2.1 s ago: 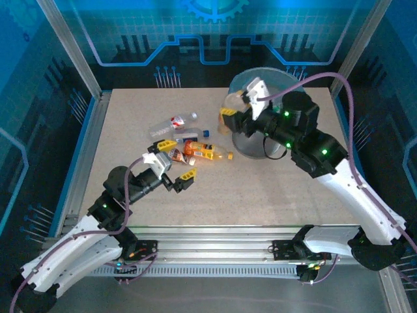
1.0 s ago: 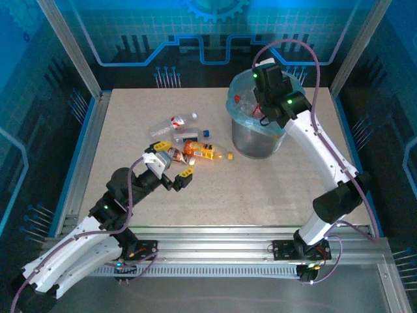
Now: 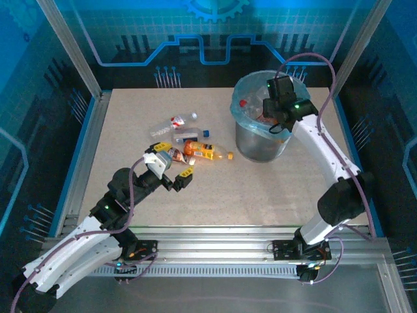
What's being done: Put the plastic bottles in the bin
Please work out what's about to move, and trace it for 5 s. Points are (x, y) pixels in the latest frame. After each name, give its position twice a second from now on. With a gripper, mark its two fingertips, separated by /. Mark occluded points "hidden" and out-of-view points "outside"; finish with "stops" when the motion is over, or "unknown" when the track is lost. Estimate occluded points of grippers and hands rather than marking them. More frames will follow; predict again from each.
clear bottle with pale orange label: (270, 116) hidden (282, 116) hidden hidden hidden hidden (286, 119) stops
small brown bottle with white cap: (177, 156) (177, 156) (177, 156) (177, 156) (177, 156) (177, 156) (177, 156) (176, 156) (173, 153) (167, 149) (161, 145)
robot's left gripper: (172, 146)/(192, 165) (172, 146)/(192, 165) (170, 146)/(191, 165) (171, 147)/(192, 163) (163, 145)/(186, 155) (148, 151)/(169, 146) (158, 162)/(175, 150) (164, 161)/(176, 149) (162, 157)/(172, 148) (156, 149)/(165, 141) (152, 146)/(162, 138)
robot's right gripper: (272, 106)/(293, 106) (277, 96)/(290, 96) (282, 106)/(291, 107) (282, 104)/(291, 105) (275, 103)/(293, 105) (243, 112)/(263, 108) (226, 121)/(245, 114) (227, 124)/(247, 116) (229, 124)/(248, 117) (227, 125)/(246, 117) (224, 127)/(243, 119)

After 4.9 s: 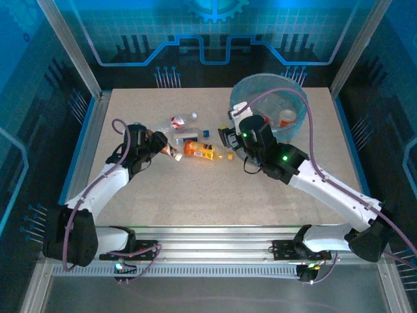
small brown bottle with white cap: (162, 145) (158, 143) (167, 143) (186, 160) (188, 158) (188, 158) (189, 157) (189, 156) (191, 152) (228, 118) (256, 93)
robot's left gripper: (152, 147)/(162, 138) (149, 145)/(159, 138) (161, 141)/(172, 140) (184, 149)/(194, 160) (188, 150)/(197, 163) (188, 149)/(197, 164) (188, 150)/(198, 165) (188, 150)/(198, 164) (185, 145)/(199, 165) (178, 141)/(197, 163) (176, 141)/(195, 162)
robot's right gripper: (225, 127)/(243, 119) (220, 129)/(237, 120) (200, 138)/(214, 124) (189, 144)/(198, 125) (182, 150)/(190, 133) (182, 154)/(188, 135) (183, 160)/(186, 141) (183, 159)/(189, 141) (185, 154)/(189, 142) (210, 117)/(221, 107) (250, 69)/(264, 65)

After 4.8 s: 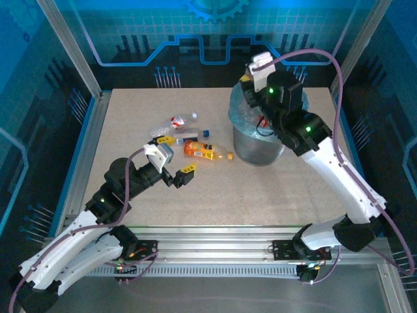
small brown bottle with white cap: (256, 93) (257, 94) (258, 102) (257, 108) stops
orange bottle with yellow cap: (207, 151) (207, 151) (207, 151) (207, 151) (207, 151) (207, 151) (207, 152) (207, 153) (216, 141) (239, 107) (260, 78)
robot's left gripper: (177, 140)/(195, 162) (175, 141)/(194, 162) (175, 143)/(194, 164) (175, 143)/(194, 164) (175, 143)/(194, 164) (159, 137)/(184, 145) (132, 161)/(150, 149) (133, 163)/(150, 150) (132, 164)/(149, 150) (140, 146)/(158, 140) (187, 140)/(205, 153)
robot's right gripper: (248, 78)/(263, 72) (246, 74)/(259, 70) (252, 87)/(264, 85) (252, 97)/(267, 95) (256, 83)/(276, 82) (204, 115)/(220, 104) (180, 147)/(191, 132) (188, 158)/(196, 142) (191, 158)/(196, 147) (185, 120)/(194, 108) (249, 63)/(265, 57)

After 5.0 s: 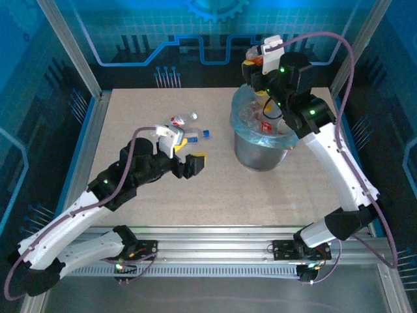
orange bottle with yellow cap: (260, 78) (257, 88) (255, 95) (256, 94) (257, 91) (256, 91) (260, 91) (267, 87) hidden hidden hidden
robot's left gripper: (187, 141)/(205, 153) (198, 146)/(215, 166) (200, 146)/(216, 166) (201, 146)/(218, 166) (197, 145)/(215, 166) stops
robot's right gripper: (249, 63)/(265, 58) (246, 71)/(260, 67) (244, 80)/(259, 76) (246, 79)/(261, 76) (247, 74)/(261, 71) (246, 75)/(259, 73) (255, 75)/(270, 74) (263, 71)/(279, 71) (242, 74)/(257, 66) (240, 71)/(254, 61) (244, 86)/(260, 73)

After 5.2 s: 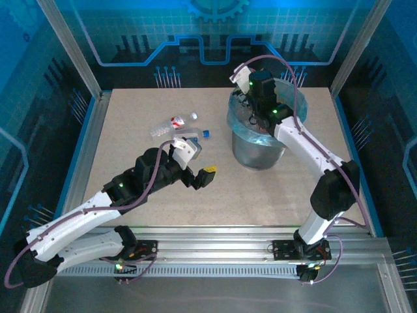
orange bottle with yellow cap: hidden (259, 88) (259, 93) (259, 99) stops
clear bottle with red label and white cap: (173, 125) (173, 125) (173, 125) (173, 125) (173, 125) (173, 125) (173, 125) (173, 125) (173, 125) (172, 121) (171, 112)
small clear bottle with blue cap: (190, 136) (190, 136) (190, 136) (190, 136) (190, 136) (190, 136) (190, 136) (190, 136) (190, 136) (194, 139) (201, 144)
robot's left gripper: (196, 146)/(215, 166) (196, 146)/(215, 166) (196, 146)/(214, 166) (191, 148)/(210, 168) (191, 150)/(210, 170) (188, 148)/(208, 167) (177, 143)/(201, 157) (154, 131)/(179, 132) (163, 119)/(184, 125) (161, 116)/(179, 123) (166, 128)/(178, 133)
robot's right gripper: (242, 88)/(260, 74) (248, 82)/(268, 72) (234, 69)/(255, 65) (232, 90)/(248, 85) (238, 109)/(253, 105) (240, 93)/(256, 89) (240, 98)/(254, 95) (240, 89)/(260, 85) (228, 120)/(247, 111) (228, 122)/(247, 112) (228, 124)/(247, 114)

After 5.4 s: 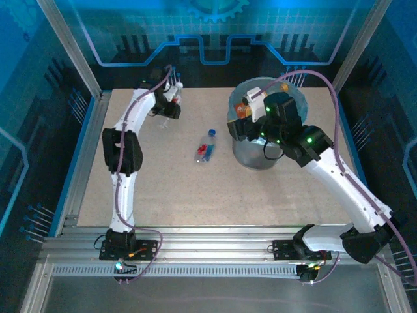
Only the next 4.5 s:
clear bottle with red label and white cap: (170, 106) (220, 97) (269, 89) (266, 96) (264, 103) (267, 106) stops
robot's left gripper: (165, 113)/(175, 116) (220, 77)/(231, 85) (254, 98)/(264, 110) (251, 96)/(266, 115) (222, 95)/(242, 109) (199, 105)/(221, 116) (194, 105)/(216, 116) (160, 89)/(186, 96) (165, 102)/(190, 109) (165, 106)/(189, 113)
robot's right gripper: (232, 123)/(251, 113) (264, 118)/(286, 112) (270, 122)/(291, 116) (268, 120)/(289, 116) (247, 109)/(265, 106) (229, 117)/(243, 113) (224, 116)/(237, 112) (254, 102)/(272, 100) (260, 98)/(274, 97) (257, 94)/(270, 93)

